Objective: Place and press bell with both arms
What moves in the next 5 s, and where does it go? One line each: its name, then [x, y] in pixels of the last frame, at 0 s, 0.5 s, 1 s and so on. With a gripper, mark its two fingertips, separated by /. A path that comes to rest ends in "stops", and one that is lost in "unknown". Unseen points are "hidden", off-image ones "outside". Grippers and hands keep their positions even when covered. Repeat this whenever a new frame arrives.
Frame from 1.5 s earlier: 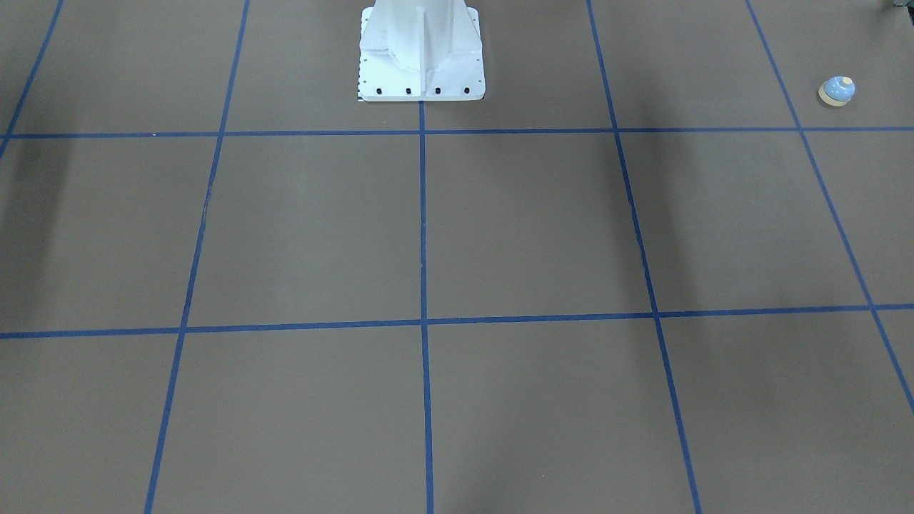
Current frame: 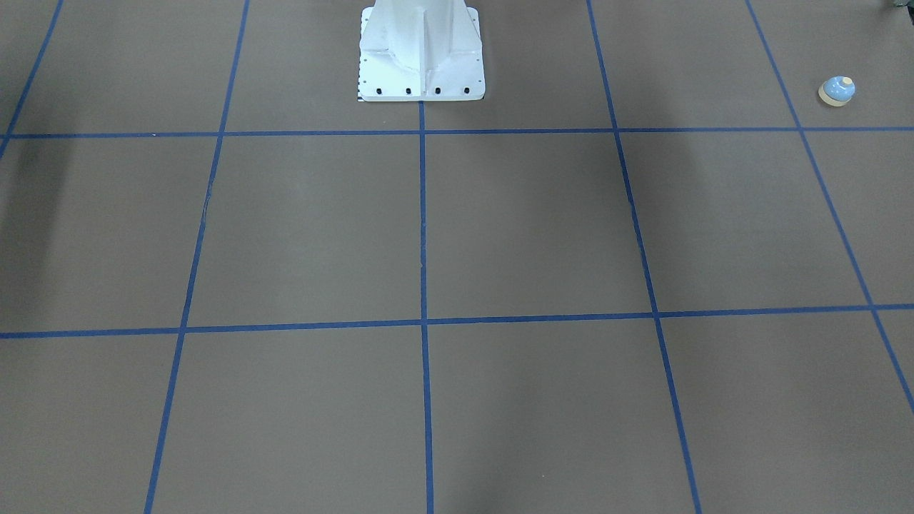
robot's left gripper: outside outside outside/[866, 99] [849, 63]/[818, 109] [824, 61]/[814, 107] [831, 55]/[837, 98] [829, 61]/[844, 98] [834, 73]/[850, 108] [830, 73]/[845, 107] [830, 70]/[845, 104] [838, 71]/[853, 104]

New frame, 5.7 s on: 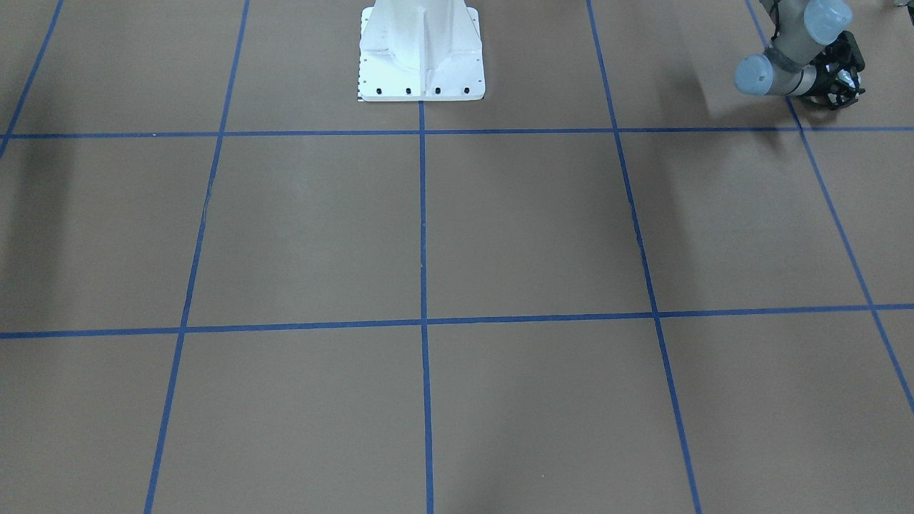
small blue bell: [844, 87] [867, 45] [865, 49] [839, 96] [796, 175] [752, 254] [669, 290] [559, 295] [448, 301] [428, 307] [423, 311]
robot's left gripper: [855, 68]/[864, 91] [878, 24]/[879, 53] [872, 40]/[866, 72] [894, 135]/[877, 168] [859, 222]/[825, 252] [769, 298]/[725, 313] [655, 320]/[609, 322] [530, 347]/[489, 338] [447, 326]/[410, 315] [436, 334]/[400, 325] [434, 333]/[399, 325]

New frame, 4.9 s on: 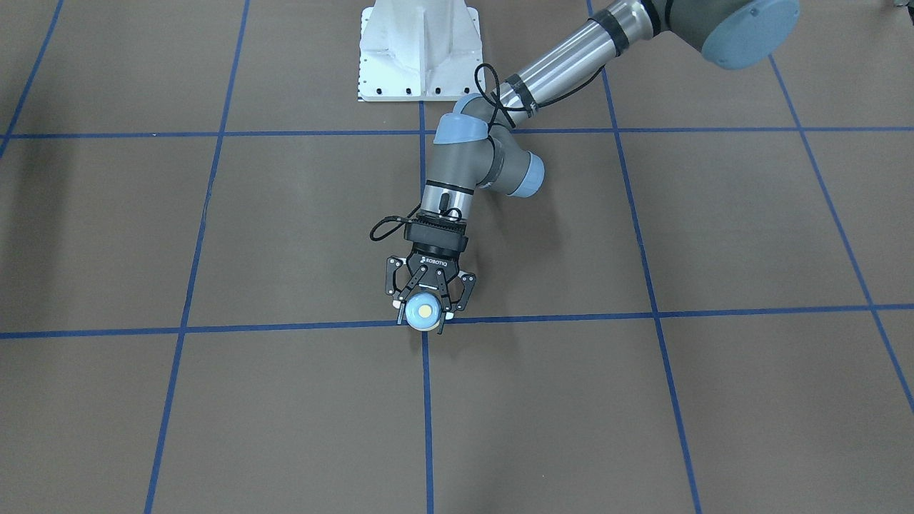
robot's left gripper: [434, 334]/[398, 325] [434, 331]/[400, 323] [437, 327]/[391, 317] [420, 323]/[368, 307] [451, 364]/[395, 346] [564, 411]/[504, 393] [611, 420]/[550, 401] [665, 414]/[603, 395] [777, 398]/[714, 376] [909, 358]/[841, 334] outside
robot's right gripper: outside outside outside outside outside outside [69, 310]/[18, 316] [229, 304]/[229, 304] [338, 289]/[338, 289] [398, 294]/[398, 294] [425, 305]/[425, 305]

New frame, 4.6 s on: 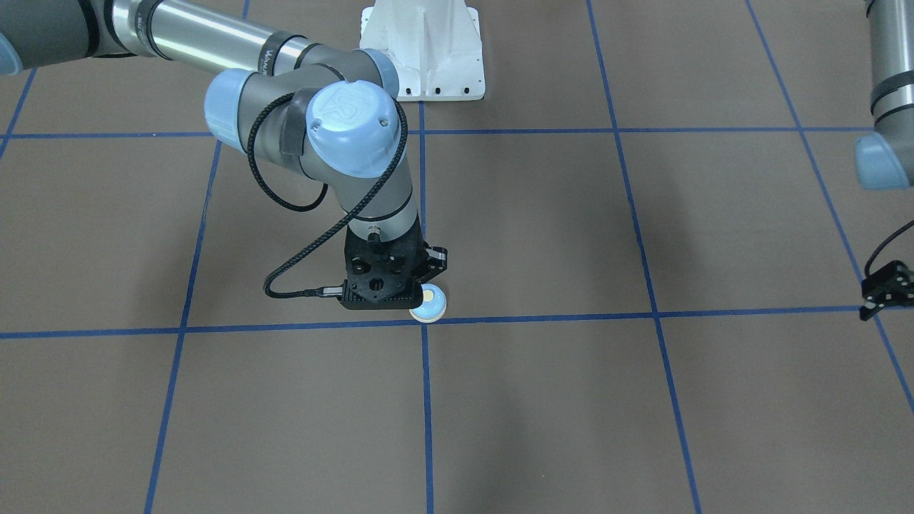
robot's left gripper: outside/[862, 321] outside outside outside outside outside outside outside outside outside outside
robot's right gripper: [406, 296]/[406, 296] [428, 307]/[428, 307] [429, 312]/[429, 312] [430, 314]/[430, 314] [431, 309]/[431, 309] [429, 308]/[429, 308] [434, 306]/[434, 306] [403, 289]/[403, 289] [241, 282]/[202, 287] [78, 273]/[3, 285] outside

